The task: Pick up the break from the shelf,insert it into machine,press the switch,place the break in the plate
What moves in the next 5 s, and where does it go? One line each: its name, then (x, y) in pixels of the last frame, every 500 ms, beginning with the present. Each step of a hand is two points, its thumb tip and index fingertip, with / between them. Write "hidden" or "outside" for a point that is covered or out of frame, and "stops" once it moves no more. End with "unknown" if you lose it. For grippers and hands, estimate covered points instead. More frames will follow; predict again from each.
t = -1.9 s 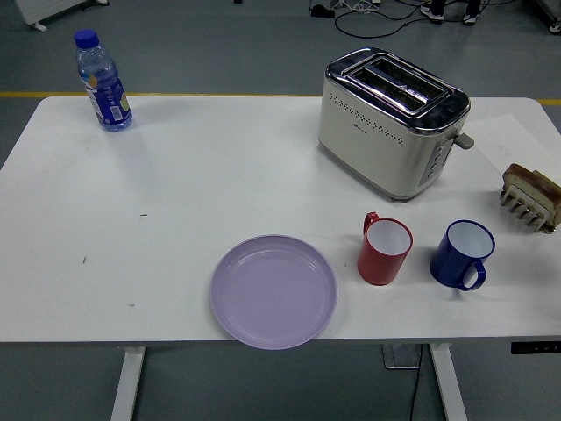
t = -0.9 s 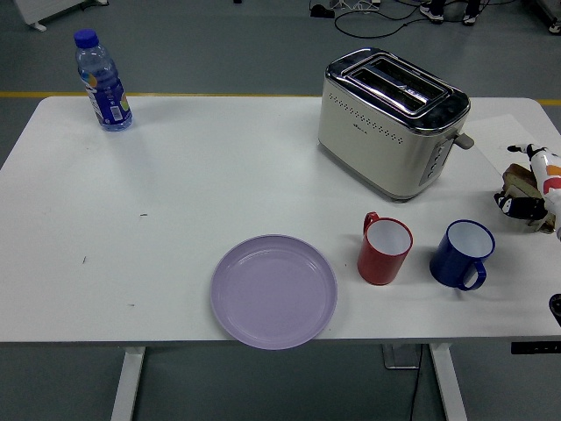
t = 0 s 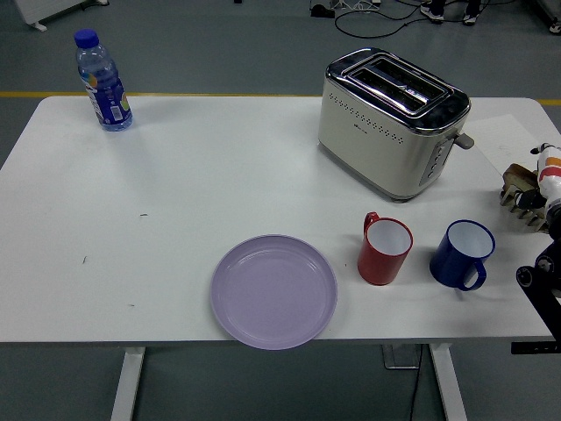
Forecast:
slice of bread: (531, 196) (531, 196) (536, 178) (552, 97) (534, 48) (465, 42) (418, 42) (403, 46) (403, 59) (400, 68) (381, 93)
five-fingered robot hand: (515, 194)/(531, 152) (522, 189)/(523, 162) (541, 162)/(547, 135) outside (542, 4)/(552, 0) (466, 9)/(478, 0) (418, 11)/(428, 0) (403, 17)/(414, 0) (406, 31)/(410, 8) (399, 41)/(400, 16) (385, 54)/(390, 11)

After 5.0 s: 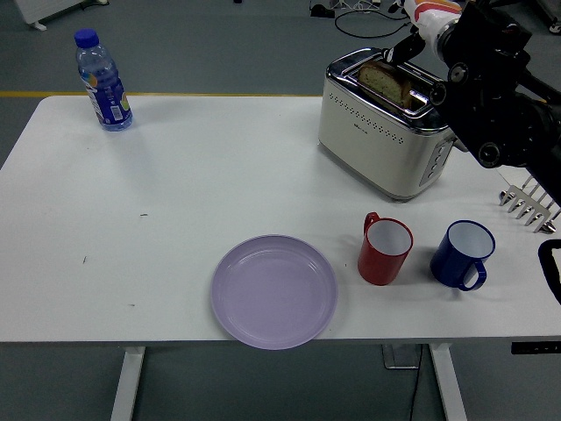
slice of bread: (381, 93) (381, 93) (381, 93) (381, 93) (381, 93) (381, 93) (381, 96) (380, 102) (380, 106) (381, 98) (381, 94)
gray toaster lever: (463, 144) (463, 144) (463, 144) (463, 144) (463, 144) (463, 144) (461, 148) (457, 156) (454, 162) (460, 149) (462, 145)
five-fingered robot hand: (385, 54)/(390, 11) (407, 24)/(414, 3) (468, 23)/(468, 0) (503, 82)/(495, 53) (492, 126)/(481, 107) (483, 149)/(470, 135) (476, 156)/(463, 143) (471, 165)/(458, 152) (468, 172)/(456, 159) (475, 148)/(467, 132) (471, 97)/(485, 63)

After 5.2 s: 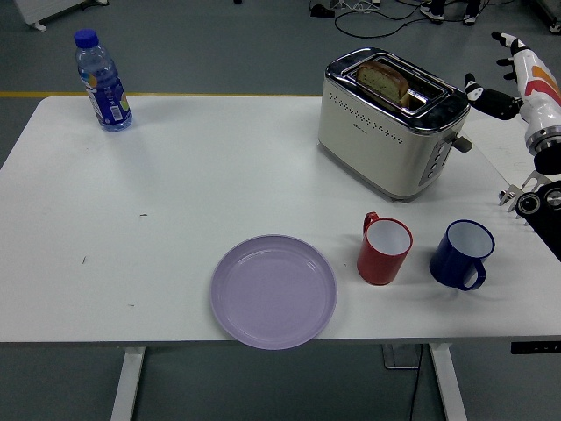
slice of bread: (381, 93) (381, 93) (381, 93) (385, 90) (387, 89) (386, 89) (386, 89) (385, 83) (378, 62) (363, 33) (335, 22)
five-fingered robot hand: (469, 76)/(493, 35) (386, 73)/(404, 15) (352, 75)/(358, 21) (382, 76)/(393, 38) (397, 78)/(410, 49) (394, 83)/(406, 60) (396, 79)/(403, 58) (395, 68)/(397, 50) (384, 38)/(388, 22) (370, 11)/(375, 0) (352, 9)/(356, 4)

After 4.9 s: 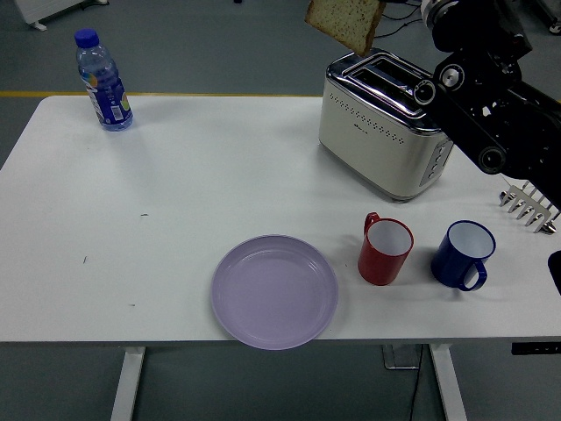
slice of bread: (349, 9) (277, 77) (255, 218) (269, 266) (266, 281) (262, 287) stops
purple plate: (273, 292) (273, 292) (273, 292) (271, 298) (265, 305) stops
five-fingered robot hand: (364, 0)/(368, 0) (303, 44)/(305, 20) (269, 183)/(267, 165) (281, 232)/(280, 215) (277, 246)/(275, 230) (269, 249)/(262, 225) (243, 221)/(234, 182) (332, 81)/(345, 63) (481, 25)/(501, 15) outside outside

